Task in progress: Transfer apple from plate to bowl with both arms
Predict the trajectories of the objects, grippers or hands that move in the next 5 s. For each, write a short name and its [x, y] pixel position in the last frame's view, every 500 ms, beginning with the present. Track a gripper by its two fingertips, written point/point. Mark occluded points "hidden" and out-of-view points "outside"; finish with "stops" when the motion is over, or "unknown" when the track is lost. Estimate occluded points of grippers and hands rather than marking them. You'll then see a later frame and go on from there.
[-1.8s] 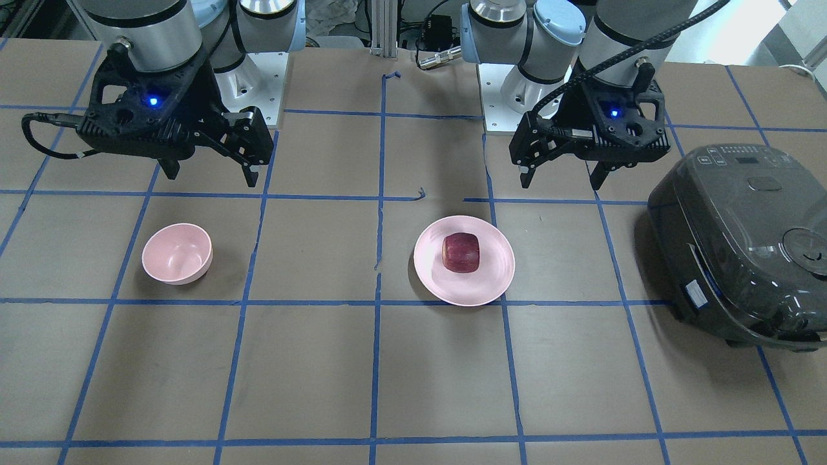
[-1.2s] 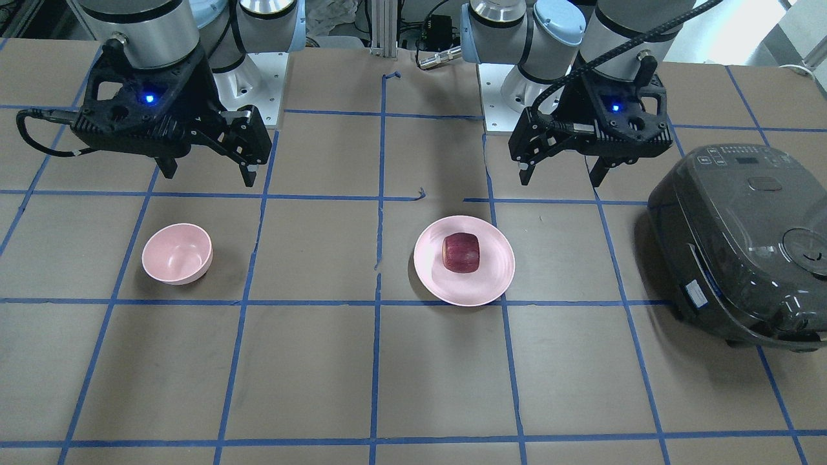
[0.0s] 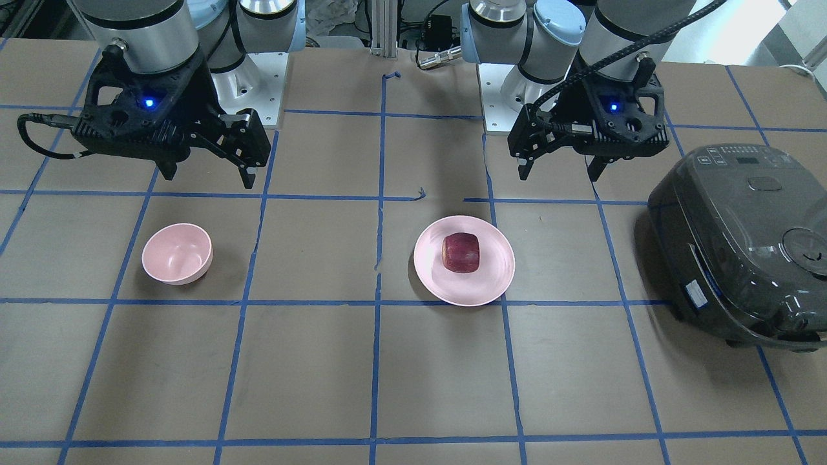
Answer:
robot's left gripper: [588, 176]/[525, 176] [588, 176]/[525, 176] [585, 177]/[523, 176] [584, 176]/[522, 175] [583, 176]/[522, 176] [583, 176]/[522, 176] [579, 182]/[519, 182] [544, 212]/[489, 214] [503, 239]/[457, 241] [495, 247]/[451, 250] [490, 249]/[446, 253]
robot's right gripper: [248, 182]/[176, 174] [242, 183]/[171, 175] [241, 180]/[169, 172] [243, 182]/[171, 175] [246, 188]/[174, 181] [246, 190]/[175, 182] [244, 191]/[173, 185] [162, 211]/[90, 211] [119, 237]/[57, 240] [172, 256]/[123, 259] [164, 261]/[145, 262]

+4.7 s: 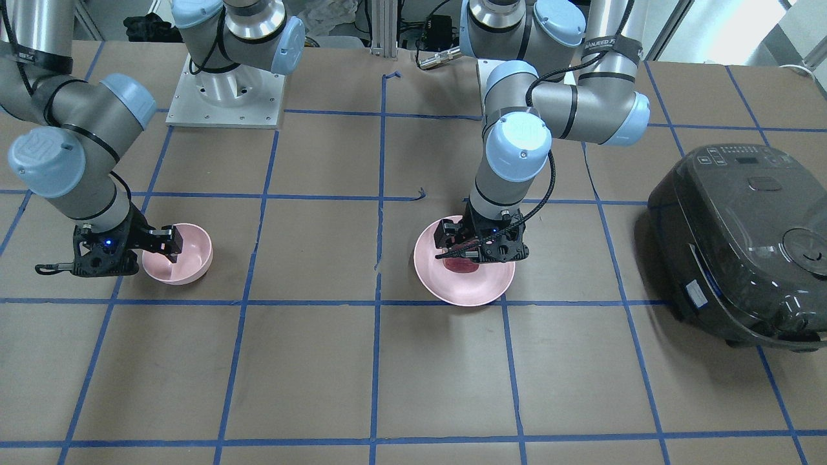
dark red apple: [461, 252] [461, 252] [461, 252] [461, 252] [453, 253] [443, 255] [411, 257] [352, 261] [319, 266] [308, 267] [308, 267]
small pink bowl: [177, 253] [194, 259] [210, 265] [258, 269] [279, 269] [296, 270] [306, 270] stops
robot's left gripper: [494, 248]/[450, 252] [486, 248]/[442, 252] [482, 249]/[440, 253] [475, 253]/[444, 256] [479, 254]/[445, 256] [467, 252]/[433, 254] [432, 253]/[397, 255] [366, 257]/[331, 262] [327, 267]/[293, 273] [325, 268]/[290, 274] [332, 264]/[285, 271]
robot's right gripper: [176, 258]/[135, 261] [158, 262]/[146, 262] [165, 264]/[162, 264] [231, 268]/[228, 267] [278, 262]/[274, 262] [283, 266]/[253, 264] [255, 229]/[196, 222] [229, 181]/[158, 172] [224, 185]/[150, 178] stops

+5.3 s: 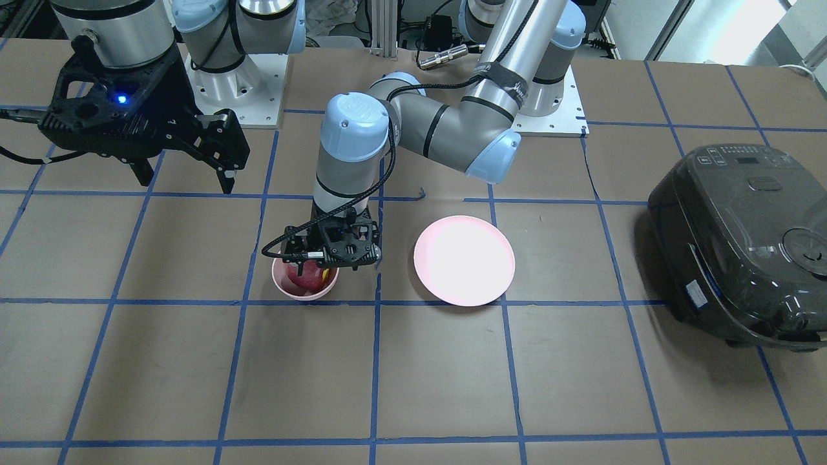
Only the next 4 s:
robot's left gripper: [352, 267]/[302, 272] [444, 264]/[393, 267] [539, 222]/[483, 221] [575, 188]/[514, 189] [583, 183]/[521, 185] stops

